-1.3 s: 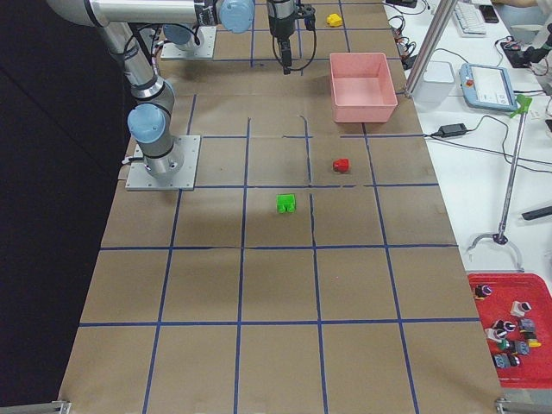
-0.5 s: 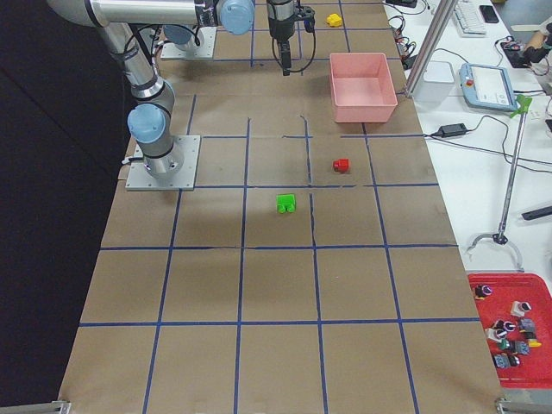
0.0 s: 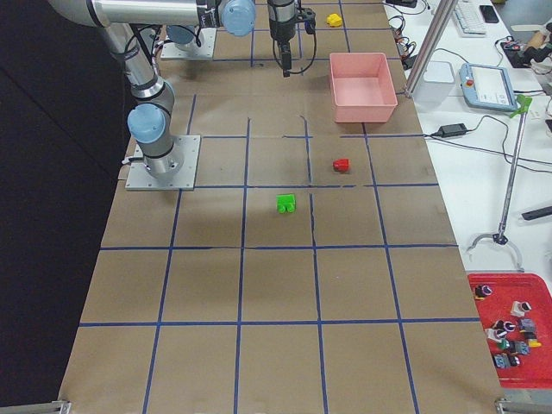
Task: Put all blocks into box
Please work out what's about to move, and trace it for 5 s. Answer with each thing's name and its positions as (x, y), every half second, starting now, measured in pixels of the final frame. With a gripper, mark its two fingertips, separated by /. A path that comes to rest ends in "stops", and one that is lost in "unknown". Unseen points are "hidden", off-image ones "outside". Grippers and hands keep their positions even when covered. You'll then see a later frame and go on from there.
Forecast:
green block: (286, 204) (286, 204) (286, 204) (286, 204) (286, 204) (286, 204) (286, 204) (286, 204) (286, 204) (286, 204) (317, 164)
robot's left gripper: outside outside outside outside outside (288, 0)/(291, 7) (286, 6)/(290, 13) (283, 8)/(286, 14) (283, 10)/(285, 14) (284, 7)/(287, 12) outside
robot's right gripper: (284, 60)/(287, 77) (284, 61)/(287, 78) (287, 70)/(291, 88) (287, 109)/(291, 129) (291, 150)/(292, 171) (286, 184)/(288, 205) (283, 192)/(285, 213) (283, 192)/(285, 213) (283, 195)/(284, 215) (283, 199)/(284, 213) (307, 188)/(309, 201)

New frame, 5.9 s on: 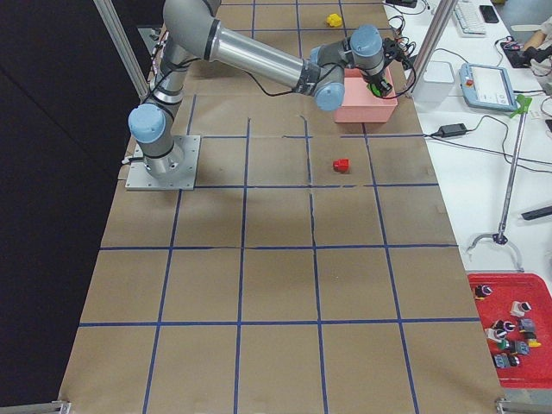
green block: (377, 89) (370, 88) (364, 87) hidden hidden hidden hidden (361, 87) stops
blue block: hidden hidden (339, 14) hidden hidden (342, 79) stops
robot's left gripper: outside outside (342, 7)/(344, 13) (352, 32)/(356, 38) (359, 61)/(364, 68) (361, 55)/(368, 65) (363, 14)/(370, 23) outside outside outside (341, 1)/(328, 5)
robot's right gripper: (376, 75)/(387, 85) (372, 64)/(381, 73) (362, 64)/(375, 80) (357, 71)/(368, 89) (354, 106)/(362, 124) (349, 132)/(355, 151) (343, 150)/(347, 169) (336, 156)/(339, 174) (338, 157)/(341, 174) (341, 164)/(343, 174) (342, 166)/(343, 173)

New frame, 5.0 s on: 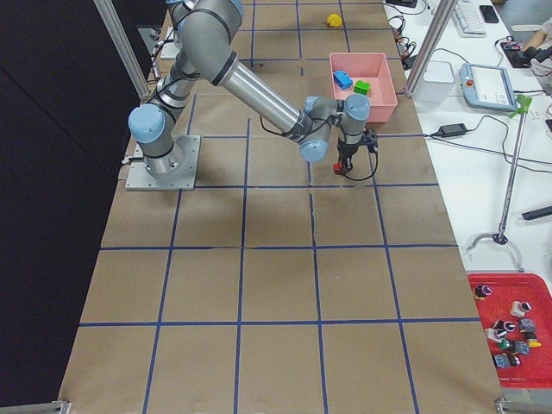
red block: (341, 167) (341, 156) (344, 126) (347, 85) (350, 72) (349, 80) (343, 100) stops
yellow block: (334, 20) (334, 20) hidden hidden hidden hidden hidden hidden hidden (364, 66) (367, 69)
robot's left gripper: (341, 3)/(327, 7) (339, 18)/(326, 22) (341, 20)/(328, 25) (341, 21)/(329, 26) (340, 22)/(331, 25) (346, 2)/(337, 6) outside outside/(354, 0) (361, 25)/(367, 31) (365, 58)/(372, 64) (364, 60)/(372, 70)
robot's right gripper: (342, 166)/(343, 173) (344, 139)/(344, 146) (339, 85)/(339, 91) (350, 73)/(349, 79) (355, 75)/(355, 82) (360, 69)/(361, 84) (357, 59)/(360, 74) (325, 41)/(328, 53) (290, 47)/(290, 62) (285, 66)/(285, 82) (289, 63)/(289, 79)

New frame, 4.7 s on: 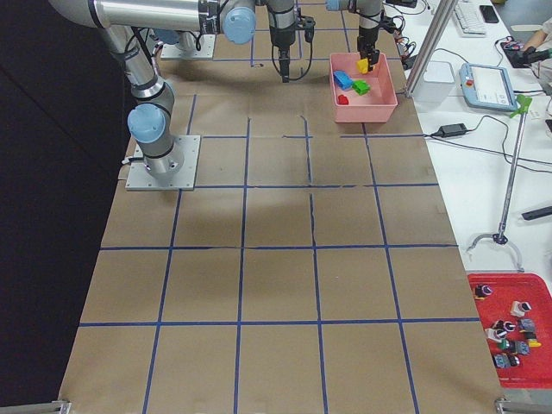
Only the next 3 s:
yellow block: (364, 66) (369, 72) (372, 77) stops
robot's left gripper: (365, 65)/(371, 72) (362, 51)/(370, 62) (343, 7)/(346, 18) outside outside stops
robot's right gripper: (286, 66)/(286, 83) (290, 60)/(290, 77) (290, 62)/(290, 79) (293, 66)/(293, 82) (295, 60)/(295, 77) (291, 50)/(291, 67) (291, 50)/(291, 66)

